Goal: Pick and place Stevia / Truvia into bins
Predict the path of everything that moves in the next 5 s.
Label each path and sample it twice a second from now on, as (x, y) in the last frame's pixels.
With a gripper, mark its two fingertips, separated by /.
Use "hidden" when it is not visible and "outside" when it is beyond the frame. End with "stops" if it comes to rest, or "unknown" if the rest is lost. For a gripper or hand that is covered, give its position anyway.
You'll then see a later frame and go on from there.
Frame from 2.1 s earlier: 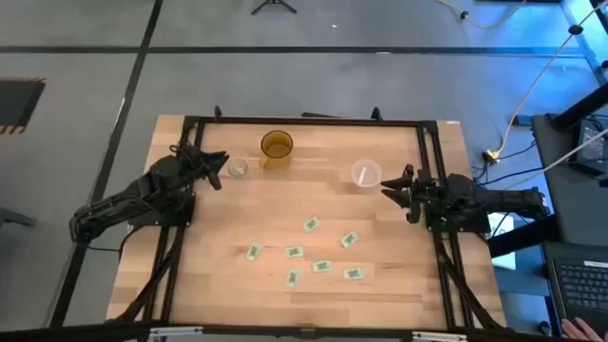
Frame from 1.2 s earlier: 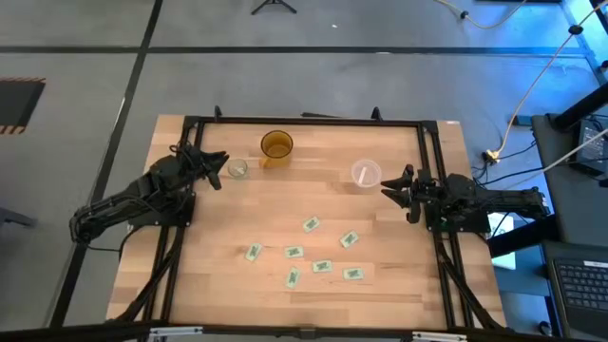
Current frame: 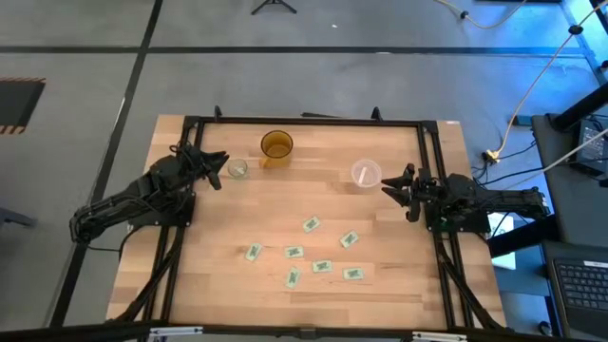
green sweetener packet: (350, 239) (350, 239) (350, 239) (350, 239) (350, 239) (350, 239) (349, 239) (349, 239) (349, 239) (351, 232) (352, 225)
robot's right gripper: (382, 187)/(382, 180) (383, 185)/(385, 176) (385, 177)/(387, 169) (372, 196)/(371, 188) (365, 233)/(361, 228) (359, 241)/(354, 236) (359, 241)/(354, 236) (359, 241)/(355, 236) (358, 240)/(357, 239) (356, 237)/(356, 237) (364, 199)/(364, 199)

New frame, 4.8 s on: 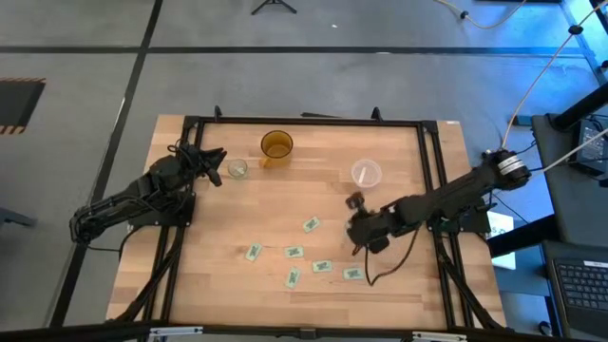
green sweetener packet: (352, 225) hidden hidden hidden hidden hidden hidden hidden hidden (366, 177) (366, 177)
robot's left gripper: (223, 150)/(226, 152) (223, 150)/(226, 152) (223, 150)/(226, 152) (223, 150)/(226, 153) (223, 150)/(226, 153) (223, 150)/(226, 153) (223, 150)/(226, 153) (223, 150)/(226, 153) (237, 162)/(238, 166) (246, 167)/(247, 171) (246, 167)/(247, 171)
robot's right gripper: (350, 219)/(350, 219) (370, 183)/(370, 183) (374, 168)/(374, 168) (372, 171)/(372, 171) (369, 176)/(369, 175) (369, 176)/(369, 175) (369, 178)/(370, 174) (359, 200)/(359, 194) (372, 247)/(370, 240) (371, 271)/(369, 264) (370, 276)/(367, 269)

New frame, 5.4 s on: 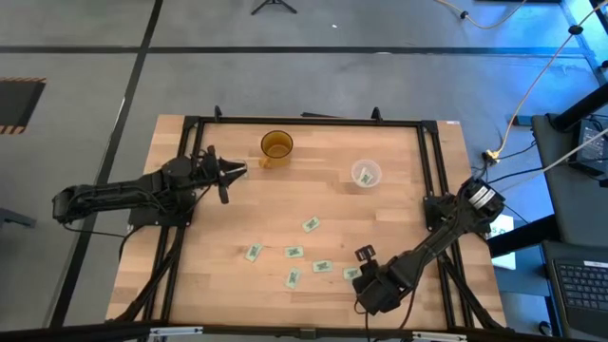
robot's right gripper: (366, 281)/(363, 275) (360, 282)/(357, 276) (360, 281)/(358, 275) (361, 280)/(359, 274) (361, 278)/(361, 277) (361, 278)/(361, 278) (358, 272)/(358, 272) (352, 252)/(352, 251) (363, 273)/(361, 263) (373, 281)/(367, 271) (369, 277)/(364, 268)

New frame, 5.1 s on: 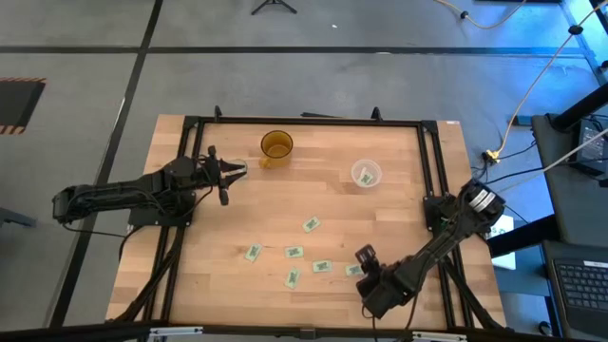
green sweetener packet: (355, 270) (355, 270) (355, 270) (355, 269) (355, 269) (358, 245) (361, 216) (363, 192) hidden hidden hidden
robot's right gripper: (369, 277)/(364, 269) (367, 275)/(362, 267) (365, 273)/(361, 265) (364, 272)/(360, 264) (363, 270)/(362, 267) (363, 267)/(363, 267) (366, 246)/(366, 246) (372, 179)/(372, 179) (373, 175)/(373, 174) (354, 191)/(354, 191) (354, 197)/(354, 197)

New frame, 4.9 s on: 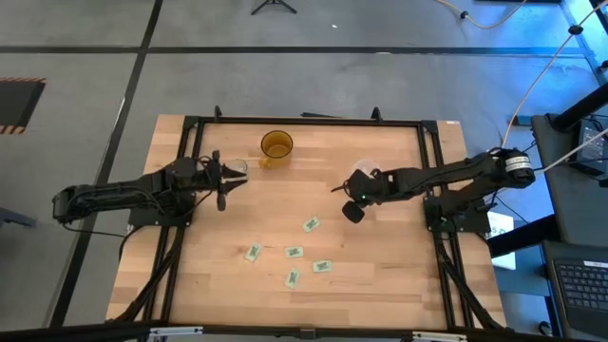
green sweetener packet: hidden hidden (368, 212) hidden hidden (336, 219) stops
robot's left gripper: (247, 176)/(248, 181) (248, 178)/(248, 183) (252, 183)/(252, 189) (272, 196)/(271, 202) (304, 203)/(303, 209) (325, 216)/(324, 221) (333, 218)/(332, 223) (337, 218)/(336, 223) (333, 217)/(333, 219) (334, 221)/(334, 222) (333, 228)/(333, 228)
robot's right gripper: (351, 196)/(351, 196) (358, 200)/(358, 200) (348, 206)/(348, 206) (335, 221)/(335, 221) (331, 218)/(331, 218) (344, 224)/(344, 224) (353, 232)/(353, 231) (351, 233)/(351, 232) (348, 234)/(348, 233) (347, 230)/(347, 230) (350, 229)/(351, 225)

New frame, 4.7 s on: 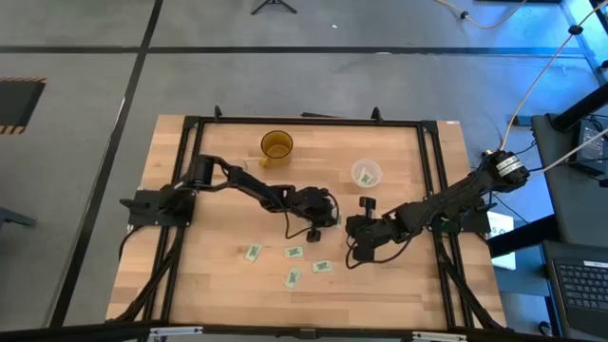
green sweetener packet: (336, 219) (336, 219) (335, 220) (337, 224) (339, 226) (340, 228) (341, 229) (342, 230) (341, 223) (344, 202) (359, 172)
robot's left gripper: (338, 224)/(338, 224) (333, 229)/(333, 229) (332, 229)/(332, 229) (332, 232)/(332, 232) (332, 235)/(332, 235) (336, 233)/(336, 233) (338, 232)/(338, 232) (338, 232)/(338, 232) (338, 216)/(337, 221) (325, 201)/(324, 208) (315, 207)/(315, 213)
robot's right gripper: (347, 228)/(347, 228) (354, 227)/(356, 221) (349, 224)/(353, 221) (341, 225)/(345, 224) (347, 223)/(351, 222) (346, 224)/(351, 223) (346, 225)/(350, 224) (346, 225)/(348, 225) (344, 228)/(344, 228) (352, 191)/(352, 191) (373, 167)/(373, 167)

